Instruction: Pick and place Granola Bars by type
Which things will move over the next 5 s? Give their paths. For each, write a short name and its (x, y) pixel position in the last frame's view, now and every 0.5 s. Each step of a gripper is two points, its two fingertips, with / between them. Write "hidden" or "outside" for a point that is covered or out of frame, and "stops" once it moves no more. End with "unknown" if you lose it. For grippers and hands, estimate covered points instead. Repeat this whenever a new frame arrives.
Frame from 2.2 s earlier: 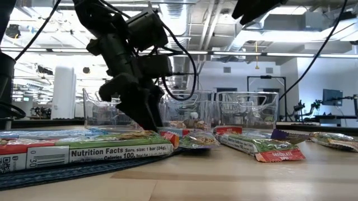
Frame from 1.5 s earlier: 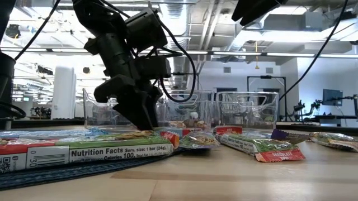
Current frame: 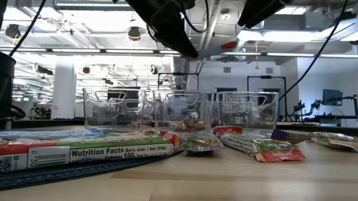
blue and red granola bar: (209, 51) (178, 68) (146, 85) (121, 99) (121, 109) (116, 123) stops
green and red granola bar: (87, 150) (87, 150) (87, 150) (87, 150) (87, 150) (87, 150) (87, 150) (87, 150) (87, 150) (89, 147) (98, 131)
green foil granola bar: (201, 142) (201, 142) (201, 142) (201, 142) (201, 142) (201, 142) (201, 142) (201, 142) (201, 142) (206, 142) (216, 142)
light blue granola bar: (50, 140) (50, 140) (50, 140) (50, 140) (50, 140) (50, 140) (50, 140) (50, 140) (50, 140) (53, 140) (58, 140)
robot's left gripper: (195, 57)/(196, 57) (149, 68)/(151, 70) (118, 79)/(122, 81) (109, 93)/(113, 95) (112, 94)/(119, 97) (127, 90)/(133, 90) (148, 76)/(150, 75) stops
robot's right gripper: (240, 27)/(247, 29) (239, 26)/(247, 28) (242, 24)/(249, 27) (243, 25)/(249, 27) (243, 25)/(250, 27) (252, 36)/(254, 39) (220, 25)/(210, 47) (166, 72)/(151, 90) (138, 121)/(130, 125) (145, 161)/(136, 154) (151, 148)/(147, 147)

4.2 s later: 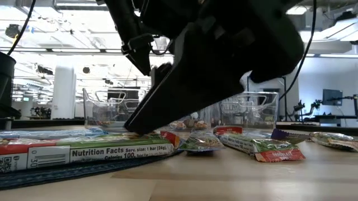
green and red granola bar: (87, 150) (89, 145) (103, 121) (123, 117) (141, 119) (154, 123) (162, 126) (163, 128) stops
blue and purple granola bar: (276, 137) (276, 137) (283, 138) stops
green foil granola bar: (201, 142) (209, 142) (221, 142) stops
light blue granola bar: (50, 140) (55, 140) (60, 141) (63, 141) stops
robot's left gripper: (146, 75)/(150, 76) (146, 75)/(150, 76) (146, 75)/(150, 76) (145, 75)/(149, 76) (144, 76)/(147, 77) (145, 76)/(147, 77) (144, 77)/(147, 77) (150, 71)/(148, 66) (168, 72)/(162, 67) (168, 113)/(162, 113) (165, 130)/(160, 133)
robot's right gripper: (140, 131)/(130, 130) (145, 157)/(140, 154) (153, 131)/(150, 131) (166, 132)/(165, 132) (171, 122)/(172, 122) (177, 125)/(179, 124) (175, 121)/(179, 122) (187, 83)/(189, 85) (225, 40)/(228, 47) (262, 3)/(267, 16) (270, 3)/(276, 17)

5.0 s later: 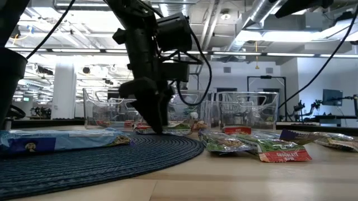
green and red granola bar: (163, 129) (161, 129) (165, 123) (183, 91) (176, 68) (153, 74) (137, 89) (124, 104) (126, 121) stops
robot's left gripper: (165, 130)/(160, 133) (160, 131)/(156, 133) (157, 131)/(154, 132) (179, 101)/(176, 101) (178, 65)/(179, 65) (139, 77)/(142, 78) (114, 97)/(118, 99) (120, 98)/(125, 100) (130, 82)/(134, 83) (132, 44)/(135, 42) (132, 42)/(134, 41)
robot's right gripper: (270, 3)/(276, 17) (269, 7)/(275, 20) (268, 9)/(274, 20) (266, 12)/(273, 22) (267, 13)/(274, 23) (266, 12)/(274, 23) (266, 12)/(274, 23) (263, 21)/(272, 31) (267, 29)/(275, 42) (304, 78)/(328, 91) (314, 121)/(351, 129)

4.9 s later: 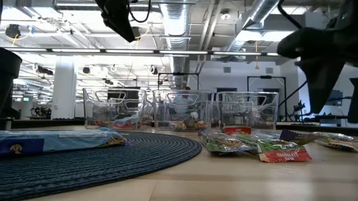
gold foil granola bar: (337, 141) (339, 141) (331, 138) (323, 134) (305, 121) (265, 88) (217, 62) (189, 69) (178, 88) (174, 105) (171, 122)
robot's right gripper: (316, 114)/(352, 123) (323, 150)/outside (326, 145)/(343, 145) (316, 143)/(327, 143) (294, 124)/(303, 125) (262, 95)/(269, 97) (210, 58)/(216, 62) (186, 64)/(191, 68) (171, 88)/(176, 92) (171, 87)/(179, 93) (174, 61)/(185, 69)

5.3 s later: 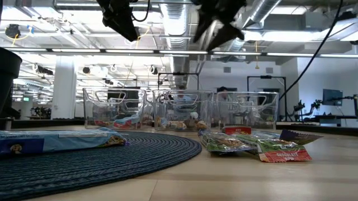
blue and purple granola bar: (284, 138) (284, 138) (284, 138) (284, 138) (285, 138) (291, 137) (285, 130) (254, 70) (243, 37) (254, 55) (270, 89)
robot's right gripper: (193, 43)/(205, 52) (233, 56)/(250, 61) (261, 86)/(286, 89) (263, 119)/(291, 119) (264, 134)/(292, 134) (271, 147)/(290, 147) (271, 141)/(280, 140) (242, 68)/(249, 71) (234, 32)/(239, 36) (245, 62)/(253, 66) (264, 97)/(282, 101)

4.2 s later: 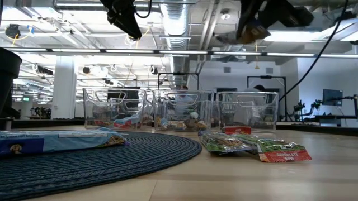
blue and purple granola bar: (244, 35) (260, 68) (277, 102) (294, 136) (301, 137) (308, 138) (280, 121) (225, 69) (194, 27) hidden hidden
robot's left gripper: (138, 38)/(141, 37) (138, 38)/(141, 37) (138, 38)/(141, 37) (138, 38)/(141, 37) (138, 38)/(141, 37) (138, 38)/(141, 37) (138, 38)/(141, 37) (141, 37)/(143, 33) (155, 5)/outside outside outside
robot's right gripper: (238, 39)/(244, 43) (264, 86)/(272, 89) (257, 94)/(287, 100) (261, 131)/(294, 130) (256, 138)/(282, 138) (268, 148)/(286, 146) (255, 133)/(267, 132) (200, 70)/(210, 74) outside/(179, 4) outside outside

